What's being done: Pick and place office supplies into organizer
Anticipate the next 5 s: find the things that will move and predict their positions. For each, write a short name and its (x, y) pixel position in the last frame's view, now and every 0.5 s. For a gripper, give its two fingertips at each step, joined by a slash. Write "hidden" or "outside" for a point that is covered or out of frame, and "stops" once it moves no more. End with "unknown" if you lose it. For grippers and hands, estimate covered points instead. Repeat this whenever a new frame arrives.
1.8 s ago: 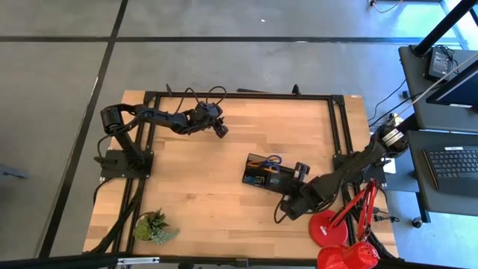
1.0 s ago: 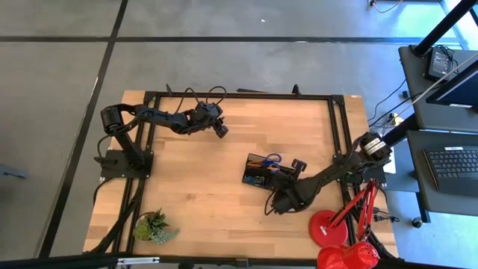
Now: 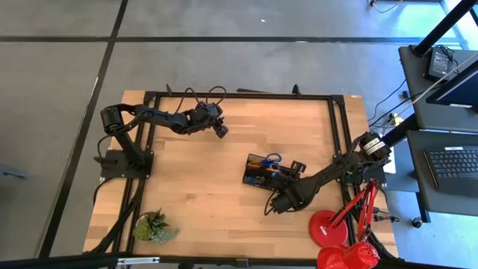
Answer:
blue sticky note pad: (278, 179) (279, 181) (279, 182) (279, 183) (279, 184) (279, 185) (280, 186) stops
robot's right gripper: (285, 179)/(286, 177) (286, 183)/(288, 177) (283, 187)/(284, 182) (285, 188)/(287, 182) (282, 189)/(283, 183) (281, 192)/(283, 186) (278, 196)/(279, 191) (275, 200)/(276, 194) (276, 205)/(277, 199) (277, 206)/(278, 200) (280, 206)/(281, 200)

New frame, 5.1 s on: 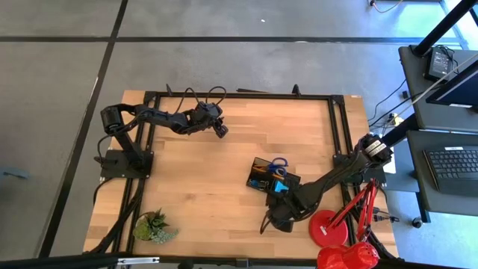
robot's right gripper: (280, 207)/(282, 201) (272, 219)/(273, 212) (271, 217)/(274, 212) (273, 210)/(276, 205) (272, 209)/(277, 205) (265, 213)/(270, 210) (271, 208)/(276, 206) (273, 206)/(278, 204) (275, 203)/(280, 201) (282, 197)/(287, 195) (293, 189)/(296, 185)

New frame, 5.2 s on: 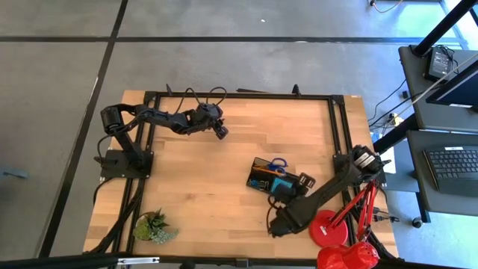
robot's left gripper: (222, 116)/(224, 119) (224, 119)/(226, 122) (226, 115)/(228, 118) (218, 100)/(220, 103) (196, 106)/(198, 109) (187, 111)/(189, 114) (183, 114)/(185, 117) stops
robot's right gripper: (293, 191)/(296, 186) (283, 195)/(285, 188) (285, 168)/(285, 161) (297, 143)/(298, 137) (300, 137)/(301, 131) (304, 136)/(305, 130) stops

